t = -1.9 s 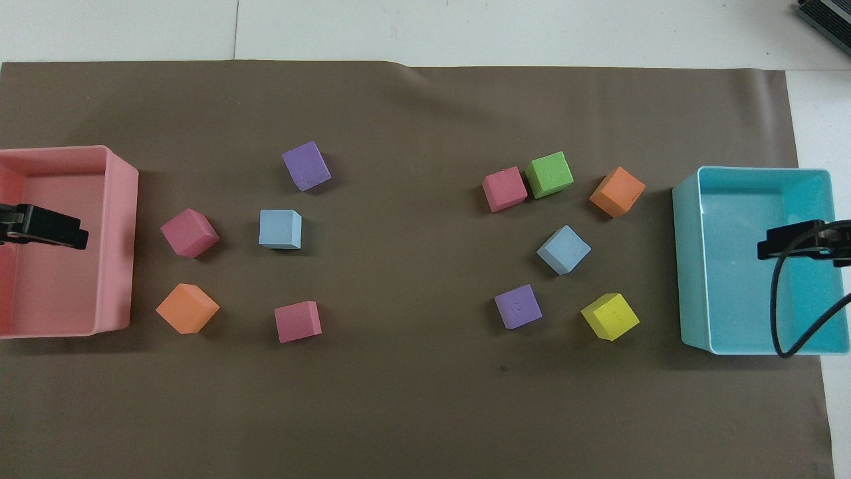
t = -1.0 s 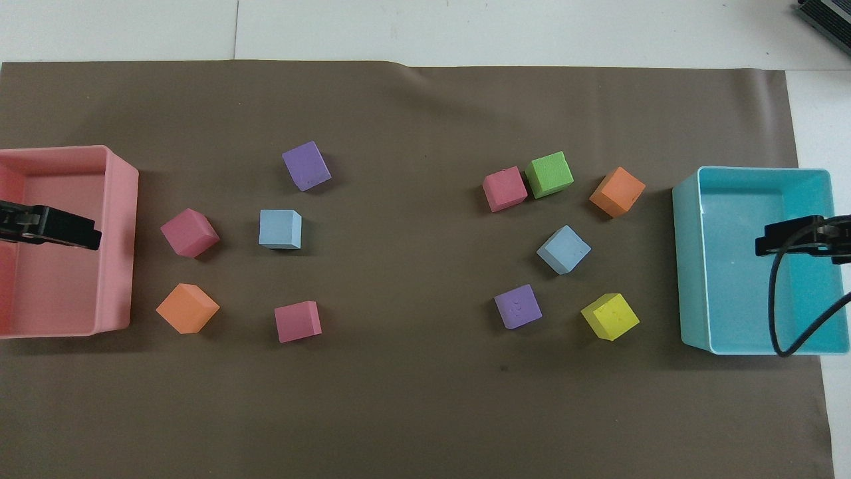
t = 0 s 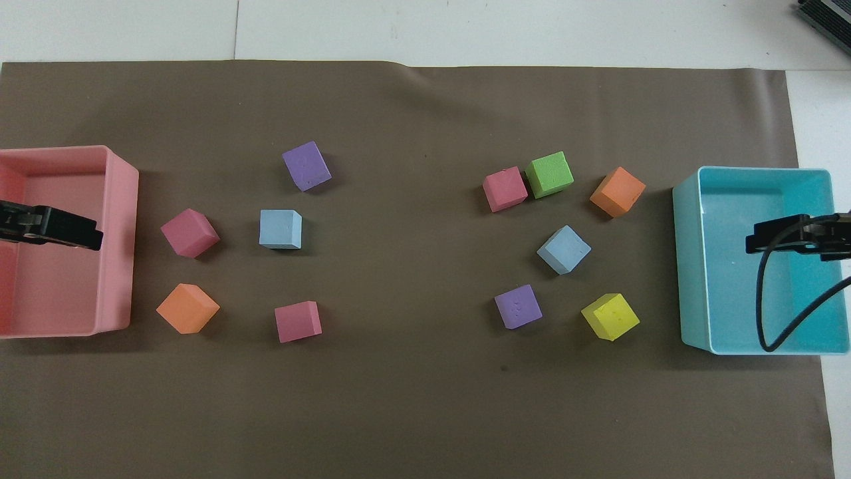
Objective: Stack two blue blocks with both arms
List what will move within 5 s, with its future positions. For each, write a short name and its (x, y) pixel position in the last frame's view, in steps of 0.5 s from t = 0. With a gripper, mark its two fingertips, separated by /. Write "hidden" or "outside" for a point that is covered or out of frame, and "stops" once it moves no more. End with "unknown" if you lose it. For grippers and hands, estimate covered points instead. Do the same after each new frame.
light blue block: (564, 250) (564, 250) (564, 250) (564, 250) (564, 250) (564, 250) (562, 251) (555, 251) (558, 234) (518, 228) hidden
robot's left gripper: (92, 237)/(14, 230) (110, 239)/(33, 230) (104, 238)/(27, 230) stops
robot's right gripper: (823, 251)/(752, 244) (815, 251)/(745, 245) (807, 249)/(738, 244) (732, 221)/(672, 243) (654, 219)/(617, 258) (598, 233)/(569, 267) (582, 246)/(554, 279) (571, 250)/(553, 270) (575, 239)/(552, 251) (543, 232)/(517, 239) (459, 254)/(432, 257)

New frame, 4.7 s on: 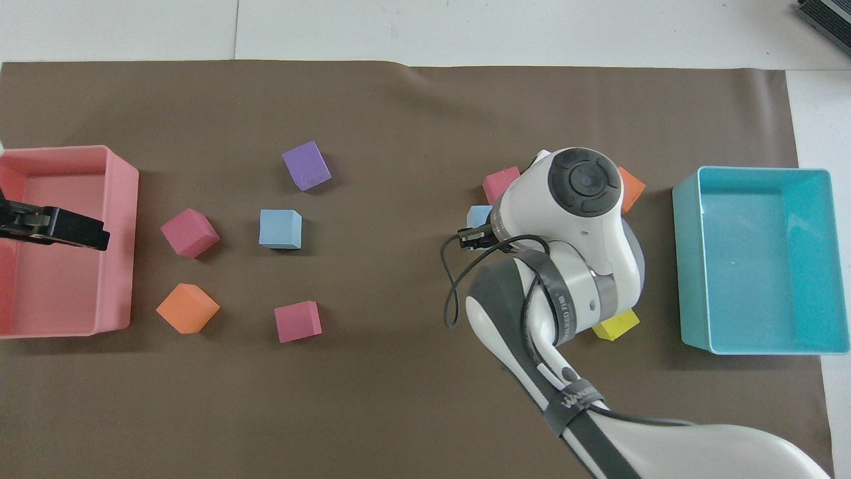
light blue block: (489, 228) hidden hidden hidden hidden hidden hidden (410, 257) stops
robot's left gripper: (99, 238)/(21, 230) (99, 238)/(21, 230) (99, 237)/(21, 230) (99, 237)/(21, 230) (98, 234)/(20, 227) (99, 212)/(21, 204) (134, 184)/(63, 176) (213, 183)/(154, 172) (273, 199)/(222, 191) (293, 217)/(245, 208) (299, 222)/(252, 215)
robot's right gripper: (502, 236)/(475, 241) (441, 258)/(415, 260) (425, 257)/(399, 258) (422, 266)/(397, 270) (422, 264)/(397, 268) (431, 261)/(389, 269) (450, 240)/(399, 248) (489, 219)/(440, 226) (498, 231)/(464, 236) (464, 258)/(460, 258) (459, 258)/(459, 258)

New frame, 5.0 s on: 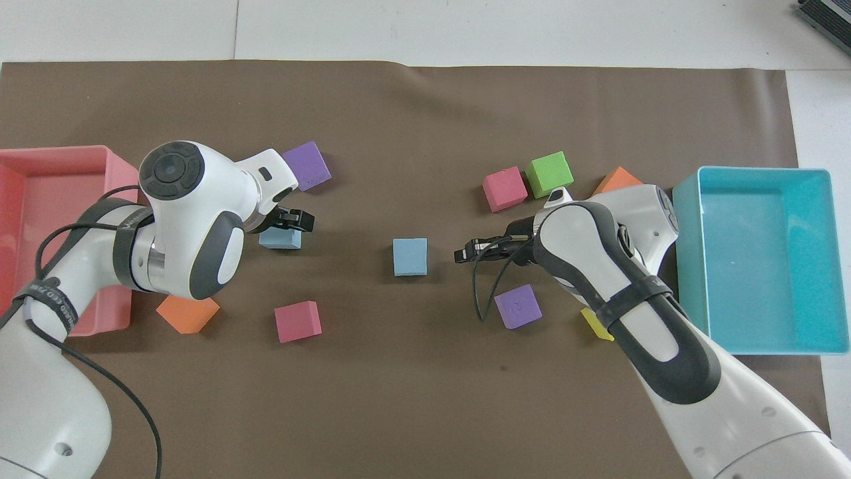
light blue block: (281, 229) (281, 229) (281, 229) (285, 228) (286, 225) (306, 219) (328, 214) hidden hidden hidden hidden
robot's left gripper: (300, 222)/(253, 215) (306, 233)/(261, 227) (305, 235)/(263, 232) (299, 235)/(271, 234) (303, 234)/(275, 234) (304, 224)/(272, 222) (374, 226)/(342, 221) (418, 233)/(386, 229) (425, 249)/(394, 244) (423, 259)/(393, 255) (425, 263)/(395, 261)
robot's right gripper: (458, 257)/(458, 257) (448, 256)/(448, 256) stops

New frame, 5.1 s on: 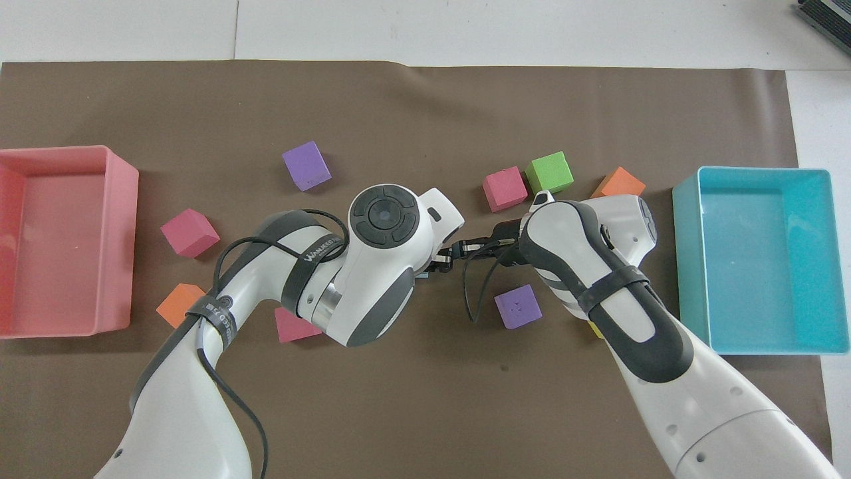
robot's left gripper: (426, 263)/(396, 261) (424, 263)/(394, 261) (422, 260)/(392, 258) (422, 259)/(392, 257) (428, 259)/(385, 256) (432, 258)/(382, 255) (433, 250)/(383, 247) (359, 210)/(297, 211) (168, 192)/(95, 194) (89, 212)/(11, 209) (94, 230)/(16, 226)
robot's right gripper: (443, 254)/(443, 254) (443, 254)/(443, 254) (443, 254)/(443, 254) (443, 254)/(443, 254) (443, 254)/(443, 254) (443, 254)/(443, 254) (443, 253)/(443, 253) (453, 249)/(453, 249) (482, 239)/(463, 245) (536, 218)/(498, 233) (619, 197)/(577, 215)

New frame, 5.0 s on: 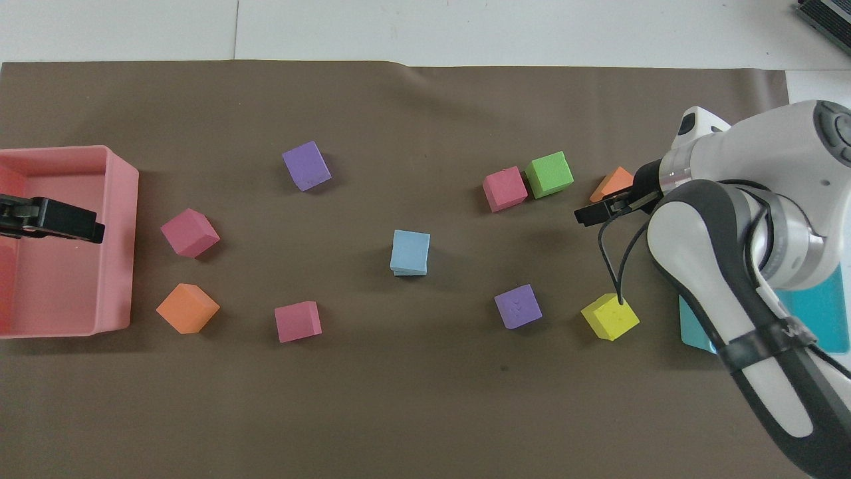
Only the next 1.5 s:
robot's left gripper: (94, 230)/(16, 226) (85, 229)/(7, 226) (80, 229)/(1, 226) (76, 228)/outside
robot's right gripper: (626, 194)/(584, 213) (670, 189)/(618, 197) (750, 210)/(693, 204) (821, 225)/(754, 218)

